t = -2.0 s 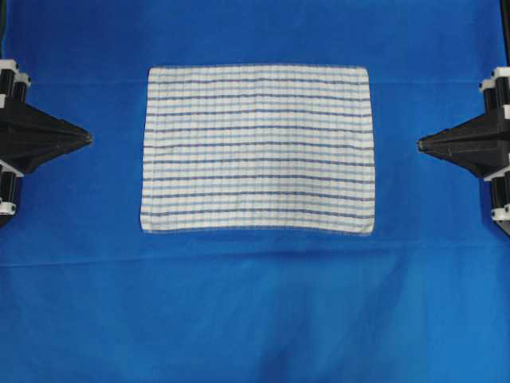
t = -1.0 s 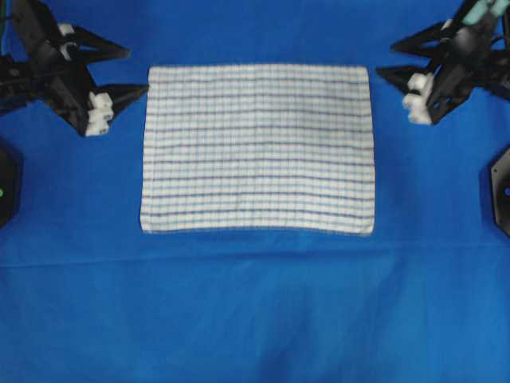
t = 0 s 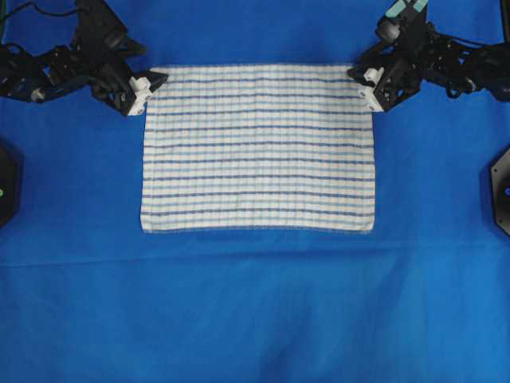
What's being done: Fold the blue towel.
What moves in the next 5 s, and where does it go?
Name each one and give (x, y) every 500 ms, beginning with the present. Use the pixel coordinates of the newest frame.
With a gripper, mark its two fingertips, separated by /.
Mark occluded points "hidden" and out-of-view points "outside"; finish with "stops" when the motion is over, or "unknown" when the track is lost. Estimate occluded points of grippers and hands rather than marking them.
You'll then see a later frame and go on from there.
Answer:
blue-striped white towel: (258, 148) (258, 148) (258, 147) (258, 146) (259, 161) (259, 180) (258, 186) stops
robot's left gripper: (146, 48)/(170, 79) (157, 67)/(159, 70) (158, 61)/(161, 65) (160, 67)/(162, 71) (156, 117)/(157, 122) (153, 188)/(153, 193) (150, 205)/(149, 210) (151, 192)/(149, 225) (151, 142)/(157, 181) (154, 133)/(161, 170) (152, 140)/(159, 173)
robot's right gripper: (350, 79)/(373, 51) (355, 74)/(364, 63) (355, 66)/(365, 55) (355, 71)/(364, 59) (357, 117)/(363, 103) (366, 184)/(369, 169) (366, 203)/(368, 187) (360, 217)/(365, 186) (360, 181)/(373, 141) (362, 164)/(378, 127) (357, 164)/(373, 129)

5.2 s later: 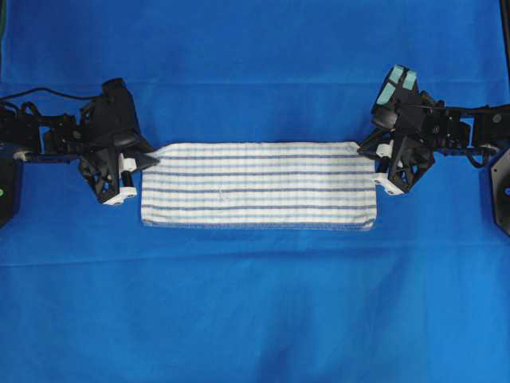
blue-striped white towel: (258, 186) (260, 175) (264, 156) (270, 141) (282, 127) (304, 119) (320, 125) (304, 129) (282, 133) (266, 139) (261, 141)
robot's left gripper: (155, 153)/(157, 162) (153, 154)/(154, 159) (152, 151)/(152, 157) (171, 173)/(171, 179) (247, 224)/(246, 230) (321, 237)/(320, 243) (337, 244)/(336, 250) (272, 237)/(272, 243) (267, 232)/(267, 248) (256, 207)/(254, 248) (218, 95)/(226, 134)
robot's right gripper: (360, 159)/(366, 143) (356, 152)/(361, 138) (372, 127)/(378, 111) (363, 111)/(370, 96) (330, 43)/(340, 28) (314, 12)/outside (329, 25)/(339, 11) (279, 21)/(288, 6) (273, 21)/(281, 5) (265, 28)/outside (308, 56)/(324, 13)

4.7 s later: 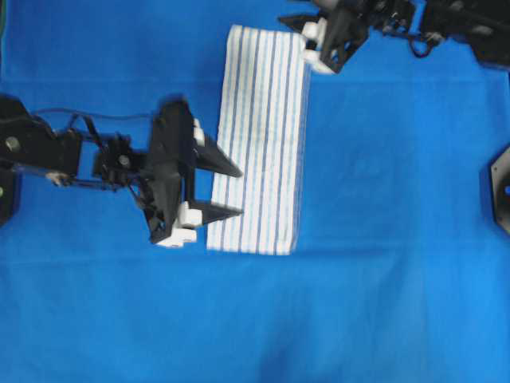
blue-striped white towel: (261, 141) (261, 141) (261, 141) (261, 141) (261, 141) (260, 141) (260, 140) (259, 138) (258, 165) (257, 183) (257, 187)
robot's left gripper: (243, 175)/(243, 216) (201, 64)/(214, 104) (197, 42)/(215, 84) (221, 22)/(243, 56) (230, 24)/(253, 54) (241, 35)/(247, 43) (242, 33)/(245, 38) (233, 33)/(235, 38) (229, 104)/(231, 109) (225, 189)/(225, 196) (220, 218)/(219, 224)
robot's right gripper: (276, 31)/outside (327, 73)/(342, 30) (325, 68)/(347, 23) (300, 53)/(325, 18) (298, 62)/(323, 31) (305, 51)/(314, 39) (303, 47)/(312, 35) (299, 42)/(309, 29) (296, 118)/(301, 102) (298, 194)/(300, 176) (299, 228)/(299, 209)

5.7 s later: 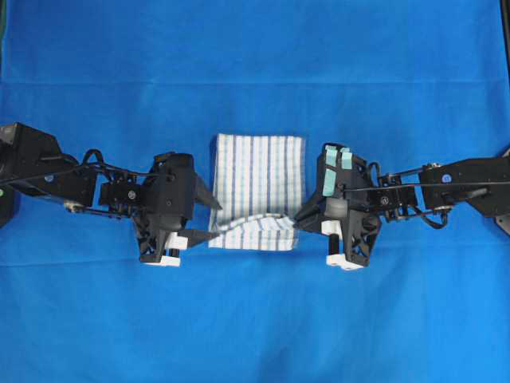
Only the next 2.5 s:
robot's left gripper: (222, 208)/(218, 236) (215, 197)/(209, 236) (179, 158)/(173, 204) (90, 113)/(89, 162) (68, 125)/(67, 170) (69, 127)/(67, 172)
robot's right gripper: (296, 237)/(297, 215) (294, 253)/(294, 205) (334, 203)/(332, 146) (417, 164)/(419, 104) (430, 180)/(431, 126) (424, 189)/(424, 137)

